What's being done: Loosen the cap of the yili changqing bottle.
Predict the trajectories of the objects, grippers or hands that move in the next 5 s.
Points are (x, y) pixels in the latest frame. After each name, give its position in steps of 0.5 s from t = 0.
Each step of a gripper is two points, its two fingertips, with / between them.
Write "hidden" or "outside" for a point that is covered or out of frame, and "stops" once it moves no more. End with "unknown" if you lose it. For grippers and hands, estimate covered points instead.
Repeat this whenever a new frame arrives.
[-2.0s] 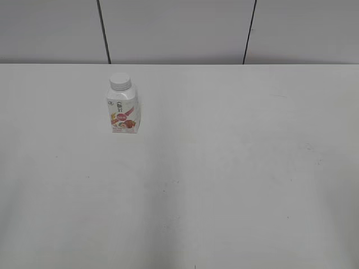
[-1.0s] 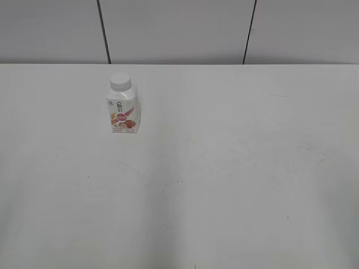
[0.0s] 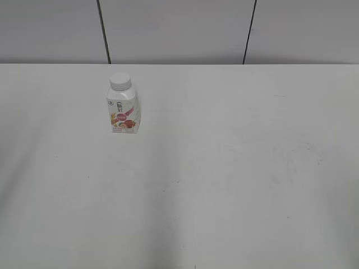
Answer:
robot's left gripper: outside outside outside/(0, 48) (7, 61)/(31, 71) (27, 76)/(49, 92) (65, 79)/(74, 94) (98, 94)/(101, 109) (119, 106)/(120, 122) (130, 110)/(131, 126) (132, 112)/(133, 125) (138, 113)/(139, 125)

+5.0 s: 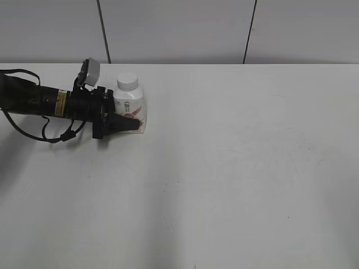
white Yili Changqing yogurt bottle: (130, 105) (149, 101) (181, 127) (181, 133) (181, 140) (181, 147) stops
white bottle cap: (127, 81) (146, 73) (179, 99) (180, 107) (181, 114) (182, 121) stops
robot's left gripper: (140, 113)/(140, 125) (159, 109)/(160, 122) (192, 134)/(193, 151) (188, 152)/(189, 168) (189, 153)/(191, 169) (189, 153)/(191, 169) (191, 155)/(192, 171) stops
robot's right gripper: outside outside outside outside outside outside outside outside outside (346, 99)/outside (253, 79)/(285, 90)

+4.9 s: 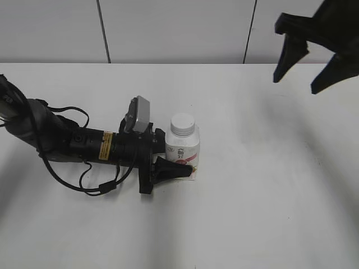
robot's right gripper: (275, 80)/(309, 90) (197, 89)/(227, 100) (165, 107)/(197, 115) (166, 112)/(198, 117) (165, 122)/(196, 127) (170, 125)/(193, 128) (171, 130)/(190, 124) (179, 133)/(182, 119) (185, 134)/(180, 118) (186, 132)/(181, 116) (186, 128)/(181, 112)

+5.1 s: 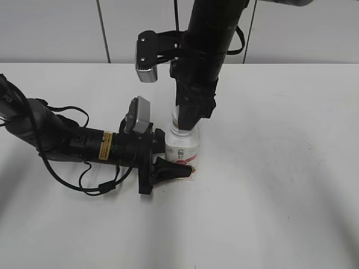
white bottle cap: (185, 115) (182, 99) (211, 103) (274, 123) (320, 151) (321, 163) (319, 168) (317, 170) stops
robot's left gripper: (190, 157)/(191, 173) (190, 157)/(191, 173) (190, 157)/(191, 174) (190, 158)/(191, 174) (189, 158)/(191, 174) (189, 158)/(191, 174) (189, 158)/(191, 174) (189, 158)/(191, 174) (191, 153)/(192, 178) (192, 134)/(192, 160) (191, 110)/(190, 135)
robot's right gripper: (185, 126)/(181, 110) (173, 108)/(179, 94) (202, 110)/(216, 100) (260, 127)/(279, 124) (317, 146)/(338, 148) (308, 167)/(328, 168) (308, 169)/(327, 170) (303, 169)/(329, 170) (301, 157)/(327, 159) (310, 122)/(338, 125) (322, 93)/(352, 97)

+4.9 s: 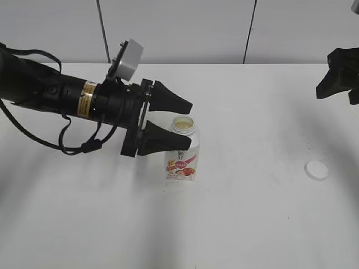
robot's left gripper: (192, 117)/(189, 142) (175, 49)/(184, 67) (96, 20)/(123, 27) (33, 16)/(66, 15) (16, 53)/(49, 57) (21, 80)/(55, 82) (31, 91)/(65, 92) (22, 108)/(57, 108) outside/(34, 105) outside/(6, 100) outside
robot's right gripper: (320, 95)/(349, 99) (339, 78)/outside (352, 72)/outside (354, 78)/outside (354, 79)/outside (355, 85)/outside (358, 98)/outside outside outside outside outside

